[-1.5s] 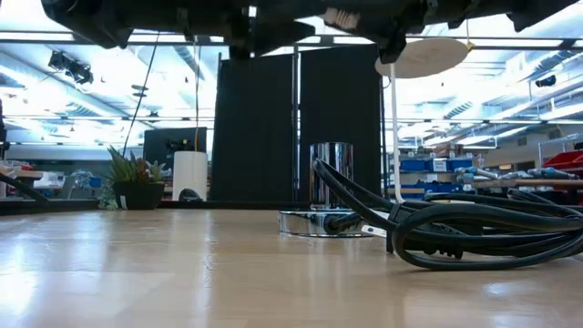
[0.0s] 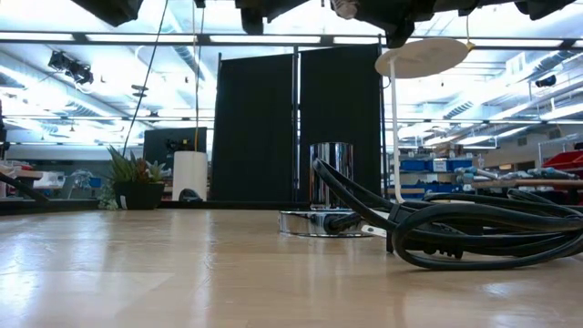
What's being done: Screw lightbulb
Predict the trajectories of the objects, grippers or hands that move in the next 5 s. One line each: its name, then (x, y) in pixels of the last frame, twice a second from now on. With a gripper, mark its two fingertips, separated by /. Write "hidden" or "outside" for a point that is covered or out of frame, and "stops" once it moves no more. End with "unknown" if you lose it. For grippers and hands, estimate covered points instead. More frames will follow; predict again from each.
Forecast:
white light bulb: (341, 0) (342, 0) (337, 6) (339, 25) (342, 37) (350, 29) (360, 26) (369, 37) (382, 46) (400, 52) (372, 66)
robot's left gripper: outside outside (345, 21)/(359, 2) (349, 63)/(360, 38) (350, 81)/(358, 53) (360, 74)/(367, 40) (366, 65)/(372, 28) (364, 82)/(374, 52) (362, 72)/(372, 51) (355, 22)/(371, 7) (305, 104)/(319, 91)
robot's right gripper: outside/(332, 7) outside/(332, 4) (343, 36)/(341, 50) (381, 84)/(365, 89) (387, 38)/(348, 27) (368, 29)/(330, 15) (374, 35)/(326, 21) (375, 58)/(336, 47) (412, 48)/(369, 50) (429, 51)/(389, 68) (389, 69)/(351, 82)

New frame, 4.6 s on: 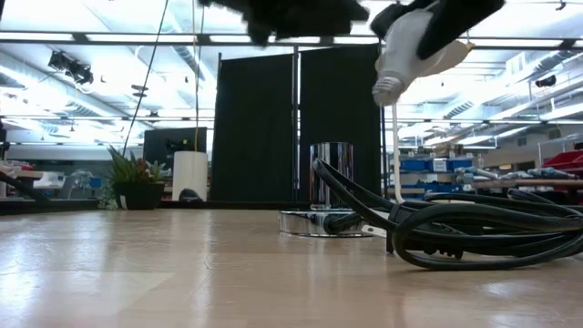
white light bulb: (404, 54) (367, 65) (349, 70) (353, 93) (354, 96) (351, 99) (352, 105) (354, 114) (351, 121) stops
chrome lamp socket base: (329, 193) (329, 193) (332, 193) (343, 193) (345, 193) (346, 191) (347, 188) (346, 188) stops
coiled black power cord: (466, 228) (466, 228) (466, 228) (465, 228) (462, 226) (456, 223) stops
robot's left gripper: (347, 37)/(364, 25) (297, 118)/(312, 107) (299, 178)/(316, 174) (327, 171)/(346, 166) (343, 181)/(362, 181) (344, 178)/(361, 178) (345, 175)/(362, 174) (346, 174)/(363, 172) (344, 179)/(361, 177) (341, 181)/(359, 179) (339, 182)/(358, 181)
robot's right gripper: (421, 56)/(383, 73) (379, 66)/(341, 79) (355, 68)/(322, 85) (362, 95)/(332, 108) (373, 103)/(341, 116) (361, 105)/(333, 116) (359, 119)/(331, 126) (351, 127)/(327, 134) (328, 143)/(321, 152) (329, 132)/(328, 144) (313, 79)/(310, 99)

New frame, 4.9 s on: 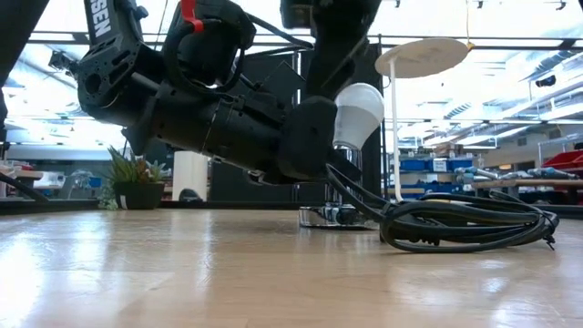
white light bulb: (354, 123) (351, 126) (351, 126) (352, 126) (352, 125) (350, 124) (351, 110) (349, 101) (347, 108) (346, 115) (344, 119)
robot's right gripper: (309, 91)/(308, 112) (377, 83)/(353, 90) (392, 125)/(361, 133) (374, 106)/(334, 124) (372, 145)/(339, 154) (352, 141)/(330, 149) (355, 117)/(328, 121) (353, 115)/(322, 116) (350, 127)/(317, 128) (349, 145)/(316, 144) (347, 148)/(322, 146)

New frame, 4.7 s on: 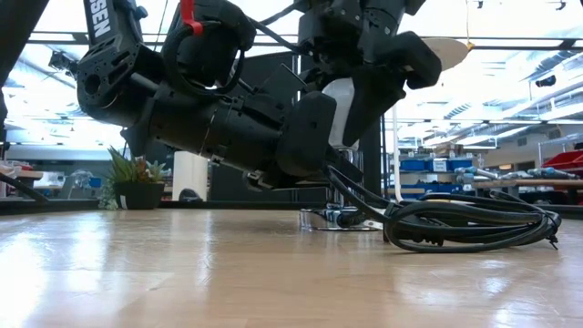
white light bulb: (345, 118) (343, 120) (341, 121) (338, 123) (335, 126) (332, 129) (335, 129) (341, 126) (343, 126) (343, 126) (341, 109)
coiled black power cord: (455, 220) (452, 220) (450, 219) (447, 218) (443, 218) (439, 217) (441, 217) (447, 218) (450, 218) stops
robot's right gripper: (347, 145)/(318, 145) (344, 146)/(323, 146) (319, 141)/(325, 146) (308, 137)/(332, 145) (307, 135)/(331, 147) (366, 118)/(372, 130) (386, 125)/(349, 117) (366, 121)/(329, 123) (368, 136)/(327, 144) (359, 142)/(318, 148) (347, 131)/(323, 135)

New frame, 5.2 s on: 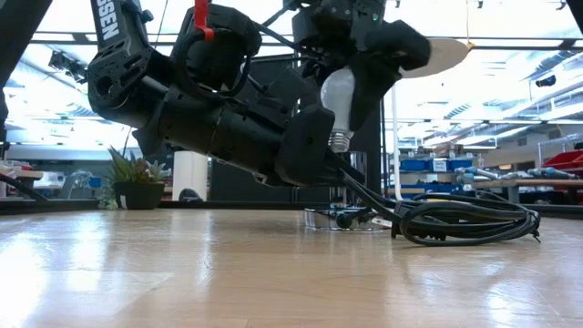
white light bulb: (343, 108) (347, 107) (347, 111) (346, 123) (342, 126) (339, 129) (337, 130) (333, 130) (330, 129) stops
chrome lamp socket base: (348, 193) (344, 193) (341, 193) (339, 193) (337, 193) (336, 193) (334, 193) (331, 193) stops
coiled black power cord: (452, 218) (452, 218) (444, 217) (442, 217) (438, 216) (434, 215) (433, 215) (430, 214) stops
robot's left gripper: (343, 191)/(360, 192) (338, 196)/(356, 196) (333, 196)/(351, 198) (335, 193)/(352, 195) (336, 190)/(353, 192) (335, 190)/(353, 192) (334, 188)/(353, 189) (327, 184)/(347, 183) stops
robot's right gripper: (353, 129)/(324, 132) (367, 132)/(330, 133) (365, 129)/(329, 131) (358, 144)/(323, 145) (349, 149)/(322, 155) (335, 152)/(322, 157) (322, 151)/(329, 159) (313, 153)/(336, 159) (306, 151)/(334, 159) (303, 146)/(325, 158) (326, 150)/(316, 154)

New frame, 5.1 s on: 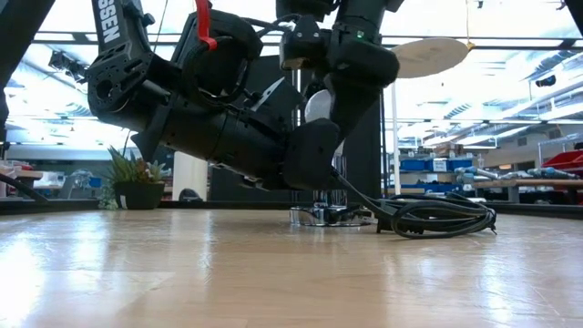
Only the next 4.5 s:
robot's right gripper: (330, 151)/(314, 153) (337, 153)/(313, 153) (329, 151)/(320, 153) (316, 149)/(331, 156) (306, 149)/(335, 158) (311, 133)/(332, 146) (334, 128)/(320, 136) (349, 134)/(307, 132) (340, 153)/(303, 150) (331, 152)/(315, 153)

